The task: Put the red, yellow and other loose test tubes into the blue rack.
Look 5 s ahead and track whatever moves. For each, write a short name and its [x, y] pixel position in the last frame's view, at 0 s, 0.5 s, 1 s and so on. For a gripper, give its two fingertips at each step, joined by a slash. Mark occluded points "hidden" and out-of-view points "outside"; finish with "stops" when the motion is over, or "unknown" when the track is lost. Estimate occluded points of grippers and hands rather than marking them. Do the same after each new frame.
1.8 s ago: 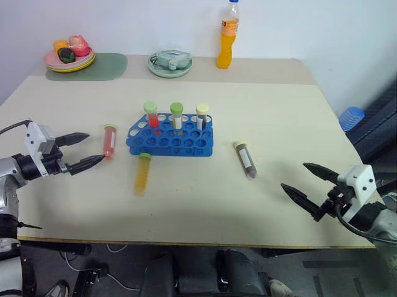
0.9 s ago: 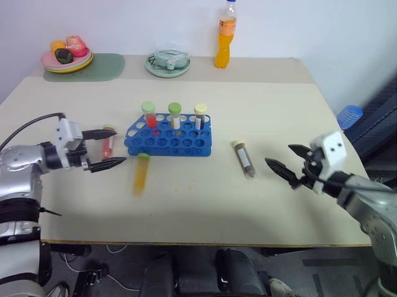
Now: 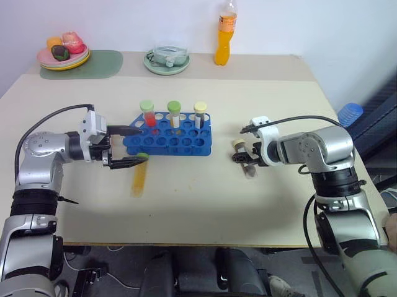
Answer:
dark liquid test tube with cream cap: [245, 160] [251, 155] [210, 120] [182, 125] [186, 126] [193, 124] [192, 126] [197, 134] [198, 135] stops
left gripper: [143, 131]/[148, 159] [145, 137]/[150, 165] [141, 134]/[147, 161] [130, 134]/[140, 159] [120, 134]/[131, 160] [120, 131]/[132, 156] [125, 139]/[135, 165] [127, 141]/[137, 166] [134, 149]/[142, 166] [142, 157]/[147, 165] [148, 163]/[152, 164]
right gripper: [251, 155]/[233, 158] [247, 148]/[239, 151] [211, 110]/[200, 119] [187, 116]/[171, 119] [190, 114]/[176, 120] [197, 113]/[183, 120] [195, 115]/[182, 122] [202, 125]/[179, 140] [216, 134]/[198, 155] [230, 144]/[216, 170] [241, 153]/[232, 186]

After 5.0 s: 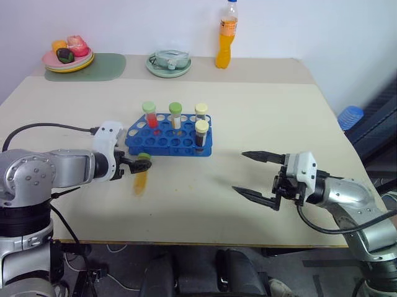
yellow liquid test tube with green cap: [141, 174] [141, 174] [141, 170] [154, 153] [177, 126] [177, 123] [180, 127] [179, 131] [178, 133] stops
left gripper: [148, 163]/[152, 164] [139, 162]/[154, 166] [138, 163]/[150, 164] [151, 145]/[162, 147] [172, 116]/[186, 122] [173, 114]/[186, 118] [175, 120]/[188, 125] [171, 118]/[192, 129] [126, 97]/[155, 103] [88, 91]/[118, 90] [98, 118]/[120, 119]
right gripper: [241, 153]/[232, 186] [242, 156]/[234, 190] [243, 155]/[233, 189] [245, 151]/[234, 184] [249, 146]/[236, 177] [258, 142]/[242, 171] [260, 138]/[244, 168] [260, 136]/[243, 166] [256, 135]/[240, 165] [249, 136]/[234, 165] [246, 138]/[231, 168]

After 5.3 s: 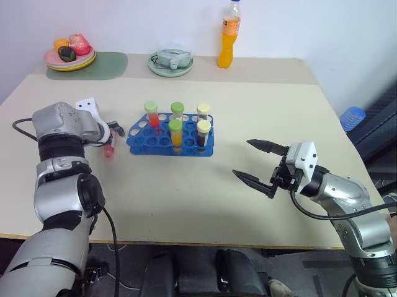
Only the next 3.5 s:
red liquid test tube with pale green cap: [110, 140] [110, 132] [109, 100] [136, 110] [152, 120] [155, 125] [155, 128] [154, 129]
left gripper: [102, 130]/[122, 132] [105, 125]/[117, 126] [102, 92]/[117, 93] [130, 99]/[145, 101] [148, 108]/[162, 112] [151, 114]/[165, 118] [150, 118]/[163, 121] [150, 120]/[163, 123]
right gripper: [246, 140]/[232, 170] [247, 141]/[232, 170] [245, 140]/[232, 170] [248, 142]/[235, 172] [254, 142]/[239, 171] stops

